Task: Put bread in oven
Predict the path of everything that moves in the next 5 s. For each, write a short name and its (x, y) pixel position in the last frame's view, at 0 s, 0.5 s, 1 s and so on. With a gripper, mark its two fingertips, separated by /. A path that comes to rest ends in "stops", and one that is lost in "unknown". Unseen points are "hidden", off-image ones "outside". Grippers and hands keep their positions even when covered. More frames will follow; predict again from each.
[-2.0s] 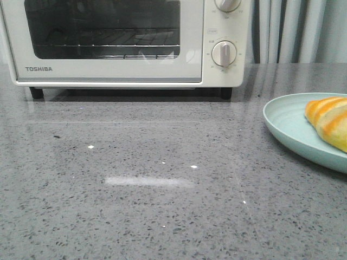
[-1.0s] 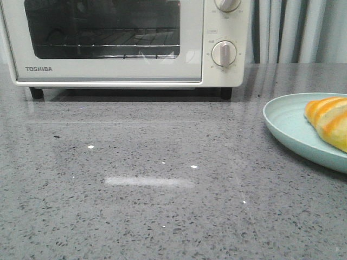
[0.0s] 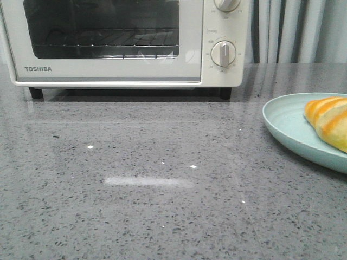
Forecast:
oven door with glass window: (104, 37) (104, 37) (104, 37) (104, 37) (104, 37) (104, 37) (104, 37) (103, 47) (102, 77) (100, 106) (100, 106)

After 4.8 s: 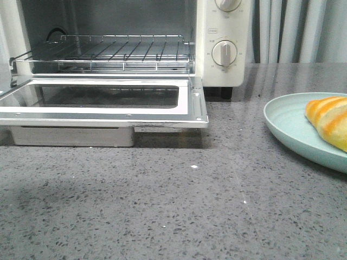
golden croissant bread: (335, 121) (335, 121) (335, 121) (336, 120) (336, 105) hidden (182, 3) (157, 19) (142, 31) (144, 35) (146, 38)
black robot gripper: outside outside (336, 112)/(346, 108) (344, 113)/(346, 109) (346, 97)/(346, 93) outside outside (137, 15)/(149, 14) (134, 18)/(148, 17) (129, 25)/(146, 22) (124, 31)/(145, 27)

